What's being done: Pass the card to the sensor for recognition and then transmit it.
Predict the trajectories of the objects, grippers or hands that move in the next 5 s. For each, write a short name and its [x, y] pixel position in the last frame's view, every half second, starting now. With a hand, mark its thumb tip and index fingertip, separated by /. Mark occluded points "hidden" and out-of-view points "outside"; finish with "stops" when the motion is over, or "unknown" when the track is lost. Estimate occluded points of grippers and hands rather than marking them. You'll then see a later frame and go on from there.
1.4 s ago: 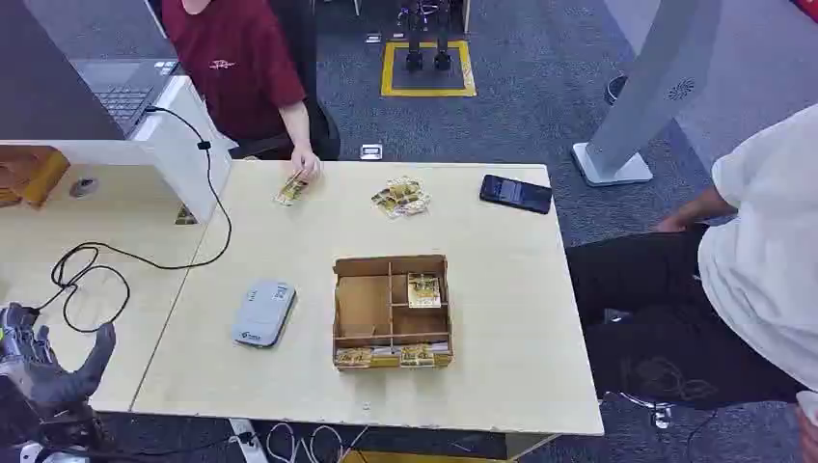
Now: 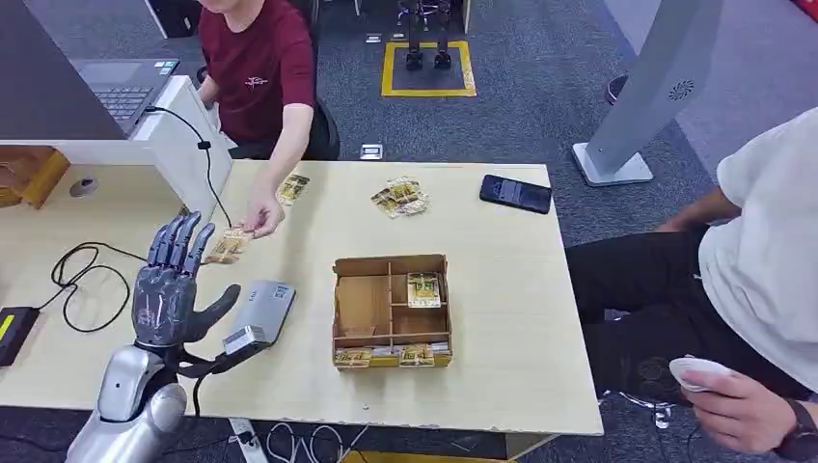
yellow printed card: [227, 246] [227, 256] [227, 266] [235, 277] [262, 290] [248, 297] [243, 308] [245, 318] [247, 292] [227, 224] [218, 204]
yellow-green printed card: [293, 188] [293, 188] [293, 188] [293, 188] [293, 189] [293, 191] [286, 195] [260, 202] [246, 204] stops
robot hand: [236, 288]/[211, 226] [232, 282]/[217, 239] [228, 276]/[223, 252] [231, 274]/[233, 264] [252, 289]/[254, 273] [243, 294]/[240, 278] [238, 302]/[232, 285] [239, 312]/[234, 292] [240, 288]/[235, 270] [224, 223]/[220, 210] [225, 206]/[229, 196]
hand of person in red shirt: [245, 229]/[253, 235] [242, 217]/[246, 223] [238, 204]/[238, 210] [241, 196]/[240, 202] [269, 202]/[273, 213] [283, 199]/[290, 210] [268, 201]/[276, 212] [241, 207]/[246, 218] [235, 209]/[236, 220] [250, 205]/[245, 213] [253, 192]/[251, 203]
near hand of person in white shirt: [720, 370]/[681, 375] [717, 367]/[685, 380] [714, 364]/[689, 385] [708, 367]/[689, 395] [688, 393]/[671, 423] [677, 414]/[664, 445] [667, 421]/[655, 450] [681, 398]/[666, 427] [709, 345]/[690, 371] [686, 329]/[660, 346] [671, 332]/[643, 350]

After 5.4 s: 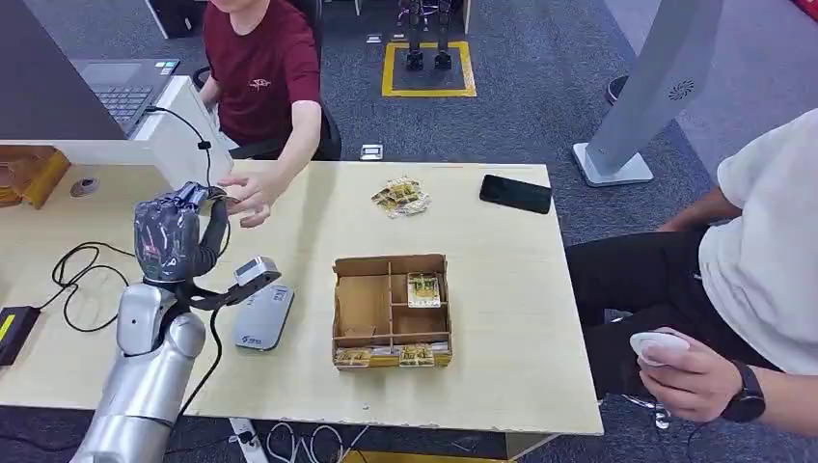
yellow printed card: [220, 196] [238, 189] [245, 190] [238, 201] [237, 206] [239, 208] [239, 208] [239, 208] hidden hidden hidden
yellow printed card: [354, 357] [354, 357] [354, 357] [354, 357] [354, 357] [354, 357] [354, 357] [354, 357] [353, 356] [355, 348] [359, 312]
robot hand: [220, 202]/[224, 192] [251, 220]/[218, 177] [293, 277]/[252, 203] [337, 359]/[324, 281] [354, 388]/[356, 324] [363, 395]/[374, 336] [365, 384]/[376, 327] [364, 370]/[372, 334] [364, 362]/[368, 343] [366, 350]/[369, 342] [366, 312]/[369, 304]
hand of person in red shirt: [221, 182]/[226, 197] [250, 182]/[248, 193] [254, 187]/[249, 196] [237, 196]/[236, 207] [237, 201]/[235, 212] [226, 204]/[225, 215] [227, 202]/[227, 215] [228, 201]/[229, 214] [229, 198]/[229, 214] [233, 197]/[232, 216] [235, 200]/[236, 217]
near hand of person in white shirt: [665, 330]/[642, 352] [738, 305]/[705, 313] [792, 284]/[757, 284] [789, 278]/[759, 275] [746, 285]/[715, 283] [710, 293]/[681, 296] [696, 299]/[666, 304] [695, 306]/[665, 313] [700, 306]/[668, 312] [745, 281]/[713, 285] [812, 242]/[781, 246]

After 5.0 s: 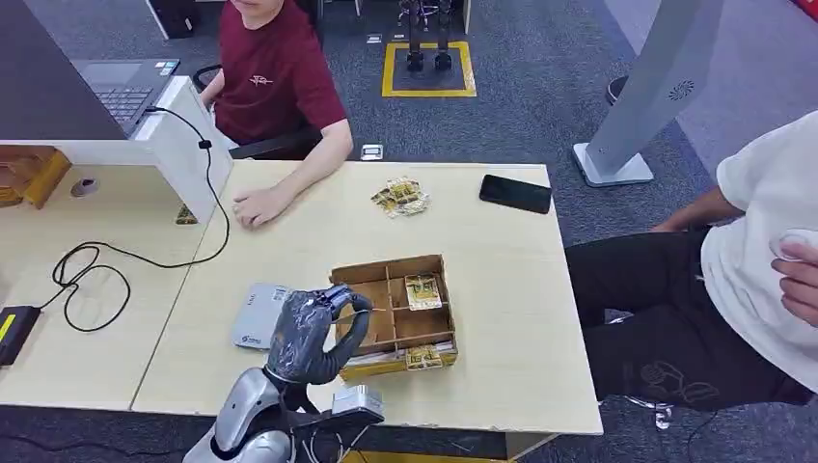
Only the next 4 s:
yellow printed card: [359, 312] [318, 243] [305, 206] [301, 201] [267, 199] hidden hidden hidden hidden
robot hand: [366, 312]/[369, 304] [329, 244]/[334, 235] [317, 204]/[321, 195] [316, 199]/[315, 177] [290, 204]/[259, 140] outside outside outside outside
hand of person in red shirt: [235, 200]/[236, 217] [253, 196]/[248, 206] [287, 193]/[296, 205] [304, 191]/[310, 207] [273, 192]/[275, 202] [251, 197]/[253, 209] [233, 203]/[237, 220] [227, 204]/[230, 221] [227, 201]/[230, 217]
near hand of person in white shirt: [812, 242]/[781, 246] [700, 239]/[666, 248] [694, 251]/[661, 259] [686, 292]/[665, 316] outside outside outside [729, 451]/[720, 461] [692, 382]/[677, 410]
far hand of person in white shirt: [651, 230]/[645, 237] [649, 230]/[644, 237] [651, 230]/[646, 237] [652, 230]/[647, 237] [655, 229]/[650, 236] [658, 228]/[652, 235] [660, 228]/[655, 234] [655, 229]/[650, 236] [634, 208]/[620, 215]

